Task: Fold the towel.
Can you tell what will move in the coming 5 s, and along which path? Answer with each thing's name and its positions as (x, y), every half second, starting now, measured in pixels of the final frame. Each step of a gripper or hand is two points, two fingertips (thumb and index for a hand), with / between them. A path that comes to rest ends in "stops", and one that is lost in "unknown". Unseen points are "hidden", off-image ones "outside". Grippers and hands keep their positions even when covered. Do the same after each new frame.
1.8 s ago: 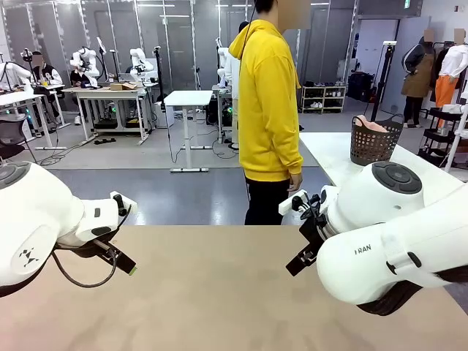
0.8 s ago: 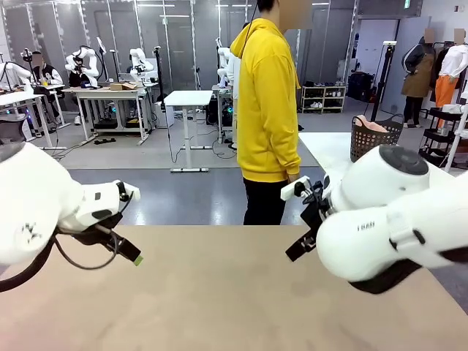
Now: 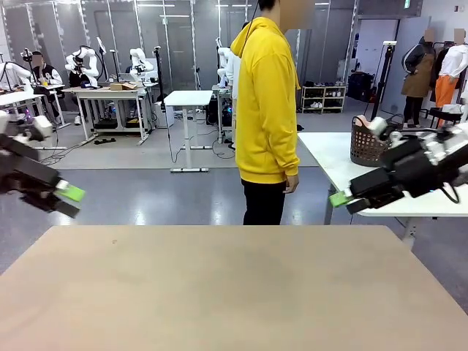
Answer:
black perforated basket: (375, 142) (375, 142) (375, 142) (375, 142) (375, 142) (375, 142) (375, 142) (367, 141) (345, 150) (322, 173) (299, 196)
pink towel: (372, 137) (372, 137) (372, 137) (372, 137) (372, 137) (372, 137) (372, 137) (364, 138) (343, 147) (320, 167) (297, 187)
hand on the left: (295, 189)/(287, 193) (297, 189)/(289, 194) (298, 192)/(290, 196) (299, 196)/(290, 200) (303, 192)/(295, 197) (339, 149)/(336, 155) (359, 128)/(361, 136) (356, 126)/(359, 136) (329, 134)/(332, 145) (297, 145)/(298, 162) (265, 156)/(265, 179)
hand on the right: outside outside outside outside outside (341, 113)/(345, 118) outside outside outside outside (301, 167)/(311, 168)
robot's left gripper: (80, 200)/(77, 214) outside outside outside stops
robot's right gripper: (348, 212)/(334, 202) (411, 232)/(406, 210) outside outside stops

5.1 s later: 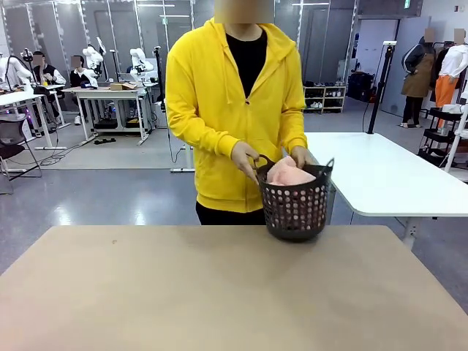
black perforated basket: (295, 200) (320, 222) (320, 223) (320, 222) (316, 220) (317, 222) (330, 221) stops
pink towel: (292, 191) (317, 212) (317, 214) (317, 229) (314, 224) (316, 145) (219, 244) (202, 262) (205, 261) (204, 252) (195, 227)
hand on the left: (258, 159)/(258, 183) (283, 167)/(279, 199) (327, 170)/(326, 192) (320, 215)/(311, 227) (323, 207)/(319, 219) (288, 133)/(286, 156) (220, 202)/(219, 214) (215, 201)/(214, 215) (225, 183)/(223, 201) (193, 148)/(200, 163) (127, 137)/(130, 148)
hand on the right: (301, 167)/(311, 168) (330, 186)/(348, 189) (333, 192)/(343, 190) (330, 195)/(342, 192) (331, 194)/(344, 191) (339, 197)/(350, 193) (350, 197)/(361, 194) (299, 192)/(304, 198) (233, 187)/(230, 203) (215, 184)/(211, 197) (244, 160)/(233, 173)

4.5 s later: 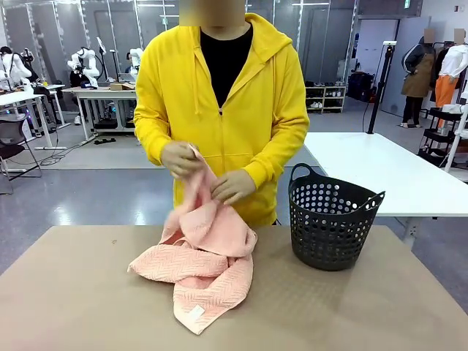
pink towel: (204, 252) (195, 227) (203, 235) (202, 228) (205, 228) (208, 224) (209, 224) (210, 222) (210, 219) stops
hand on the left: (193, 148)/(200, 163) (127, 137)/(130, 148) (116, 170)/(121, 180) (105, 155)/(117, 171) (111, 155)/(124, 172) (117, 146)/(129, 162) (117, 144)/(125, 160) (117, 141)/(122, 156) (116, 137)/(121, 150) (114, 133)/(119, 146) (110, 135)/(115, 148)
hand on the right: (215, 184)/(211, 197) (244, 160)/(233, 173) (283, 165)/(271, 181) (292, 167)/(276, 183) (297, 167)/(282, 182) (305, 161)/(290, 177) (308, 156)/(295, 172) (311, 153)/(299, 168) (312, 151)/(301, 165) (313, 148)/(303, 162) (314, 145)/(304, 158)
robot's left gripper: outside outside outside outside outside outside outside outside outside outside (26, 120)/(50, 87)
robot's right gripper: outside outside outside outside outside outside outside outside/(455, 117) (464, 95)/(450, 118) (432, 98)/(430, 123) (352, 73)/(364, 96)

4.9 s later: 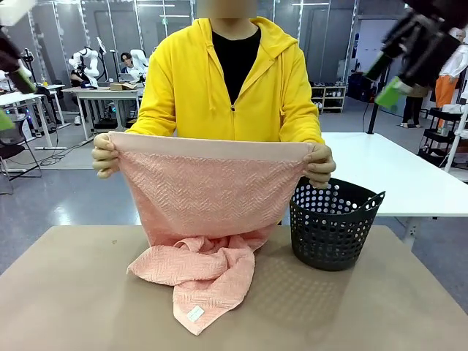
hand on the left: (110, 135)/(115, 148) (109, 135)/(114, 148) (109, 136)/(114, 148) (109, 137)/(115, 148) (108, 138)/(113, 150) (108, 138)/(113, 149) (107, 137)/(113, 150) (108, 137)/(114, 150) (110, 143)/(120, 157) (127, 194)/(134, 217) (140, 239)/(133, 263)
hand on the right: (314, 146)/(303, 159) (316, 144)/(308, 157) (316, 144)/(308, 157) (317, 145)/(308, 157) (317, 145)/(309, 157) (319, 144)/(312, 156) (320, 143)/(313, 156) (319, 143)/(312, 155) (313, 151)/(306, 164) (284, 199)/(275, 215) (268, 225)/(260, 241)
robot's left gripper: (12, 125)/(35, 92) (79, 113)/(101, 82) (111, 125)/(129, 94) (122, 143)/(139, 114) (129, 158)/(146, 130) (136, 171)/(147, 153) (140, 168)/(145, 158) (142, 163)/(143, 163) stops
robot's right gripper: (365, 78)/(376, 101) (318, 71)/(331, 95) (304, 106)/(314, 130) (292, 123)/(297, 149) (286, 140)/(289, 165) (283, 157)/(285, 174) (283, 161)/(283, 170) (283, 166)/(283, 167) stops

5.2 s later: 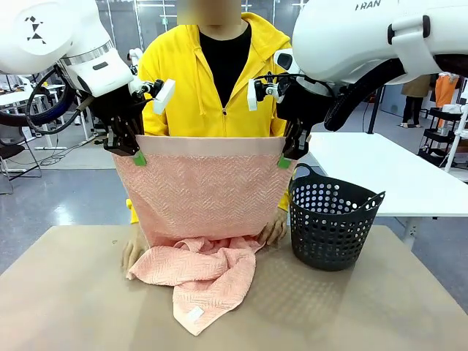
pink towel: (208, 219) (213, 205) (221, 193) (223, 205) (222, 203) (220, 199) (218, 193) (215, 188) (213, 185) (214, 186) (211, 136)
hand on the left: (143, 252)/(131, 273) (158, 245)/(153, 263) (185, 226)/(185, 248) (197, 208)/(197, 227) (200, 185)/(205, 201) (188, 161)/(196, 173) (166, 136)/(175, 145) (146, 118)/(155, 126) (138, 123)/(146, 134) (143, 100)/(151, 116) (140, 32)/(151, 43)
hand on the right: (266, 227)/(260, 243) (256, 184)/(252, 195) (258, 135)/(254, 145) (257, 159)/(247, 171) (254, 159)/(243, 172) (256, 147)/(245, 160) (261, 128)/(250, 139) (265, 113)/(254, 123) (269, 112)/(256, 123) (287, 99)/(278, 110) (281, 31)/(269, 40)

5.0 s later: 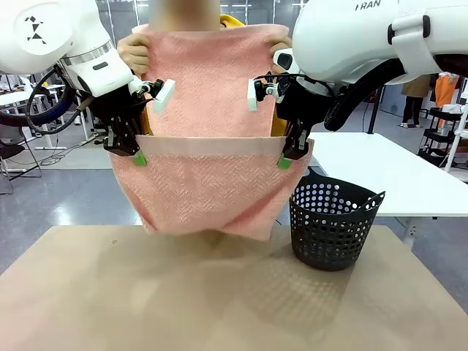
pink towel: (211, 136) (216, 146) (215, 199) (214, 209) (216, 211) (216, 210) (217, 208) (219, 207) stops
hand on the left: (140, 32)/(151, 43) (157, 59)/(165, 72) (122, 120)/(129, 131) (114, 131)/(120, 143) (115, 136)/(124, 150) (116, 134)/(127, 148) (121, 133)/(130, 146) (124, 132)/(130, 142) (125, 130)/(130, 139) (121, 127)/(128, 137) (118, 125)/(126, 136)
hand on the right: (281, 31)/(269, 40) (277, 59)/(268, 72) (305, 121)/(300, 133) (311, 133)/(306, 143) (310, 135)/(306, 145) (311, 134)/(306, 145) (312, 129)/(305, 140) (312, 128)/(305, 137) (312, 127)/(306, 135) (314, 127)/(307, 135) (316, 126)/(309, 134)
robot's left gripper: (143, 163)/(143, 163) (143, 163)/(143, 163) (143, 163)/(143, 163) (143, 163)/(143, 163) (141, 167)/(146, 159) (136, 170)/(148, 148) (134, 165)/(147, 140) (131, 129)/(146, 98) (136, 130)/(151, 102) (142, 150)/(155, 125) (156, 154)/(159, 148)
robot's right gripper: (282, 165)/(282, 166) (282, 165)/(282, 166) (282, 165)/(282, 166) (282, 165)/(282, 166) (281, 163)/(282, 168) (284, 148)/(284, 171) (285, 139)/(285, 165) (295, 104)/(296, 133) (288, 108)/(293, 132) (285, 129)/(289, 149) (280, 150)/(282, 156)

